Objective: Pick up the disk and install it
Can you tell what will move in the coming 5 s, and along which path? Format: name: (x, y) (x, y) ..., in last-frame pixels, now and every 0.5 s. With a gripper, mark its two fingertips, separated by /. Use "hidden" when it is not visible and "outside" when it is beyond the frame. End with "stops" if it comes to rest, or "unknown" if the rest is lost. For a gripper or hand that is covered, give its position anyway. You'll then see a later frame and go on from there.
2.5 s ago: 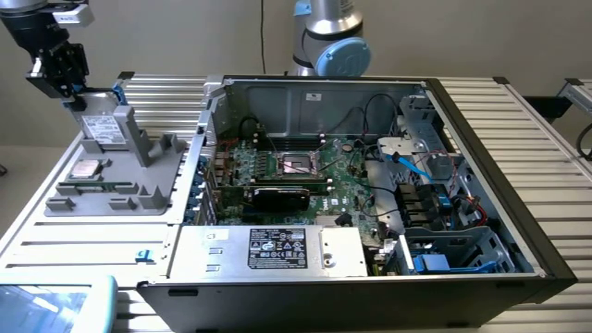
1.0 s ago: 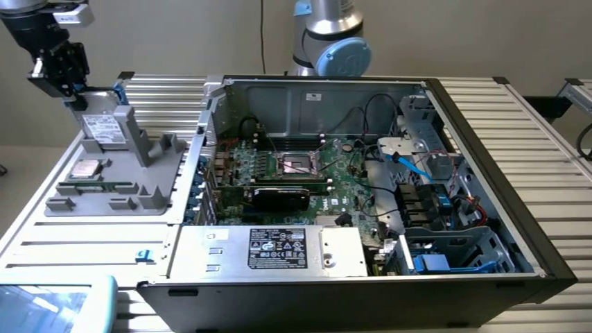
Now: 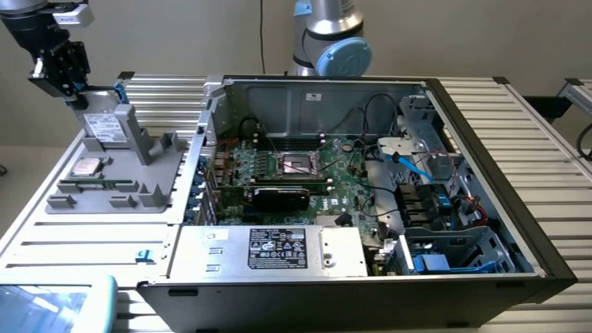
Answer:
hard disk in blue caddy: (105, 118) (105, 118) (105, 118) (105, 118) (105, 118) (105, 118) (104, 117) (103, 115) (102, 112) (101, 110) (100, 107)
gripper: (84, 112)/(90, 104) (83, 113)/(90, 104) (83, 113)/(90, 104) (84, 113)/(90, 104) (84, 113)/(90, 104) (84, 113)/(90, 104) (83, 111)/(90, 103) (82, 108)/(89, 100) (81, 104)/(87, 96) stops

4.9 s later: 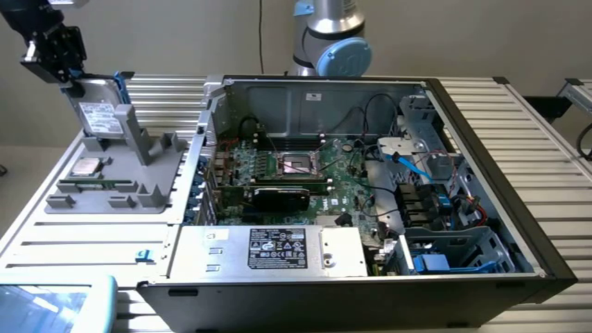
gripper: (80, 100)/(86, 92) (80, 100)/(87, 92) (81, 102)/(87, 93) (82, 105)/(89, 97) (83, 109)/(90, 100) (84, 112)/(92, 101) stops

